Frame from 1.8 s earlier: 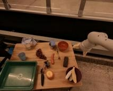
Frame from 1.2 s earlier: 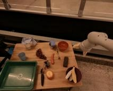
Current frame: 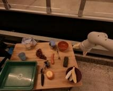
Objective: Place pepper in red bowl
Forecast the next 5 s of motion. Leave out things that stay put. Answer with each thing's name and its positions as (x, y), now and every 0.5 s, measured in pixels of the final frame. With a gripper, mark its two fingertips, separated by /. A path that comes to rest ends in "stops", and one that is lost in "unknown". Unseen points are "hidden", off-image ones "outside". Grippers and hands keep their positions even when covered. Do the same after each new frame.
robot's right gripper: (74, 48)/(84, 56) (74, 48)/(84, 55) (64, 49)/(74, 55) (56, 51)/(66, 56) (56, 51)/(67, 56) (52, 50)/(62, 54) (50, 52)/(59, 57) (48, 55)/(57, 59) (50, 56)/(56, 59) (52, 57)/(53, 58) (53, 58)/(53, 58)

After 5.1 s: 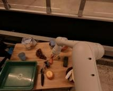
red chili pepper: (52, 59) (52, 59) (52, 59) (52, 59) (52, 59) (52, 59) (52, 59) (52, 59) (51, 57) (51, 56) (51, 48)
robot's right gripper: (53, 58)/(53, 58) (53, 58)/(53, 58) (53, 58)/(53, 58) (53, 58)/(53, 58) (53, 58)/(53, 58) (53, 58)/(53, 58) (53, 58)/(53, 58) (53, 58)/(53, 58) (53, 56)/(53, 57) (53, 55)/(53, 55) (52, 48)/(52, 48)

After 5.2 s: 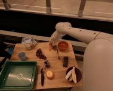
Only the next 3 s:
red chili pepper: (50, 45) (54, 41) (55, 40) (59, 40) (63, 41) (62, 43) (62, 44)
robot's right gripper: (53, 44)/(53, 44) (57, 39)/(58, 39) (57, 39)/(58, 39) (63, 37)/(63, 38) (65, 40)/(66, 41) (62, 40)/(67, 45) (62, 39)/(68, 45)

